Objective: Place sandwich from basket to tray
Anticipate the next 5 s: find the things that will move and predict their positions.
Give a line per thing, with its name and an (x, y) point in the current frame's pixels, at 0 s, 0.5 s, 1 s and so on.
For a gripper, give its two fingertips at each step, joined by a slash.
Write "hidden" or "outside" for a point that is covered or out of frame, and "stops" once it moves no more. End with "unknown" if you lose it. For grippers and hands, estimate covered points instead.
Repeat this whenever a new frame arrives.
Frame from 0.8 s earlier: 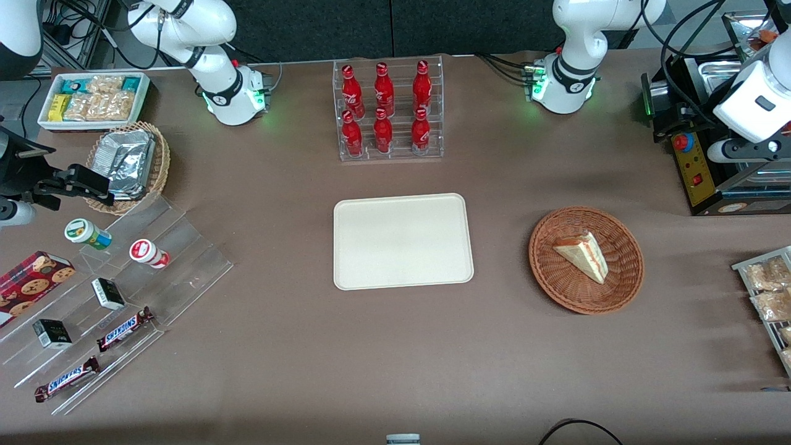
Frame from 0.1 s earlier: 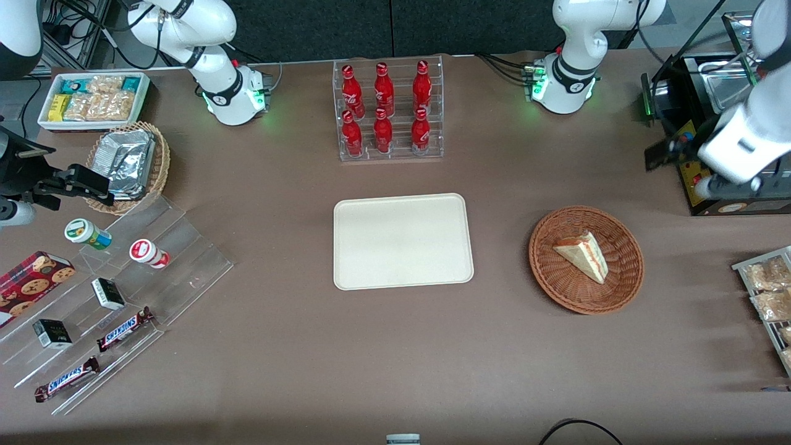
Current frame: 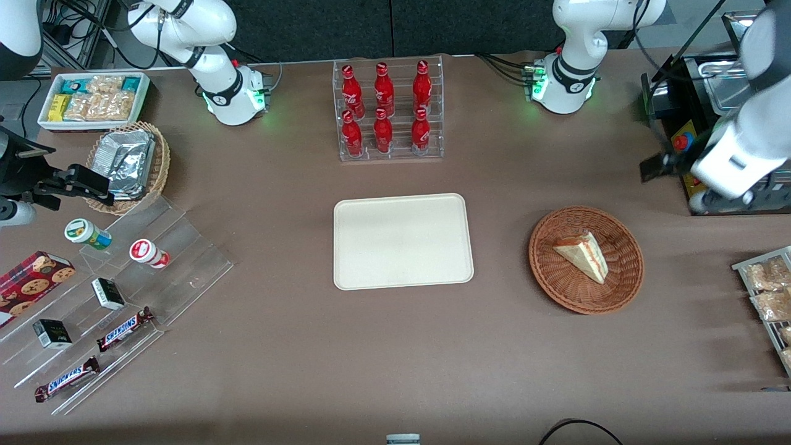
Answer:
triangular sandwich: (583, 255) (583, 255) (583, 255) (583, 255) (586, 254) (589, 253) (540, 233) (469, 220) (416, 229) (397, 239) (397, 239)
gripper: (644, 179)/(692, 176) (611, 243)/(647, 227) (589, 258)/(613, 236) (576, 255)/(598, 233) (572, 256)/(590, 237) (582, 251)/(587, 245) (551, 213)/(556, 209) (464, 196)/(470, 194) (410, 211)/(415, 210) (395, 225)/(400, 225) (386, 227)/(407, 224)

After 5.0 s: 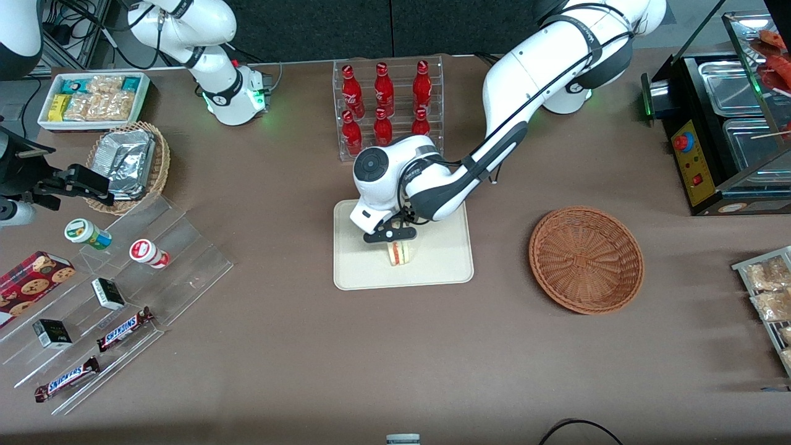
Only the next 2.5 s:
gripper: (387, 227)/(406, 224) (385, 222)/(419, 213) (450, 210)/(489, 191) (543, 195)/(589, 178) (638, 165)/(690, 157) (681, 142)/(733, 140)

